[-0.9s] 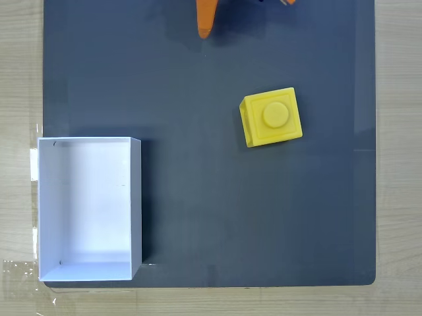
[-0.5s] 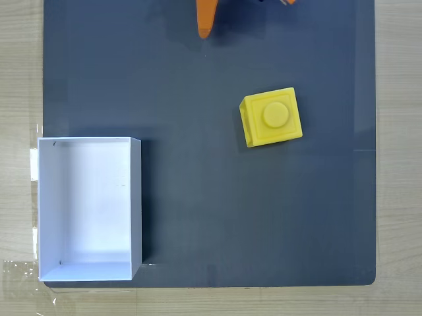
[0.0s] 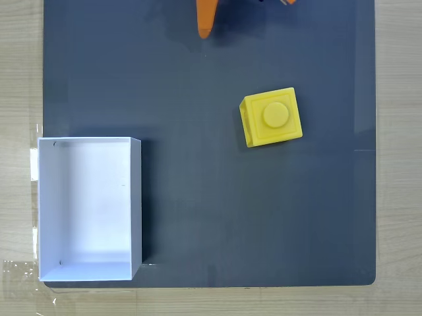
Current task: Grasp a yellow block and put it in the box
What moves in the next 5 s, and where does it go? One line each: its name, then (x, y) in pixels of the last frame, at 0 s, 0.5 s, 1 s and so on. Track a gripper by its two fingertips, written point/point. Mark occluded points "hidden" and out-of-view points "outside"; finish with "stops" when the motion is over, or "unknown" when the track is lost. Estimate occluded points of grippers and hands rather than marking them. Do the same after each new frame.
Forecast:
yellow block: (270, 118) (270, 118) (270, 118) (270, 118) (281, 129) (299, 147) (316, 165) (78, 262) (74, 239) (70, 216) (71, 212)
gripper: (208, 38)/(209, 40) (205, 49)/(205, 53) (269, 64)/(275, 74) (264, 75)/(295, 141) (258, 97)/(283, 156) (260, 102)/(271, 130) (297, 152)/(320, 186) (110, 222)/(97, 267) (59, 199)/(39, 231) (81, 195)/(67, 224) (81, 199)/(69, 228)

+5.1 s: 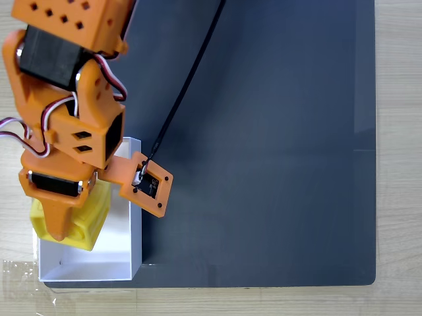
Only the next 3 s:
yellow block: (71, 212) (78, 228) stops
gripper: (81, 199)/(69, 229) (80, 198)/(58, 255) (91, 201)/(70, 258) (131, 84)/(131, 84) (230, 14)/(230, 14) (217, 31)/(218, 31) (218, 35)/(218, 35)

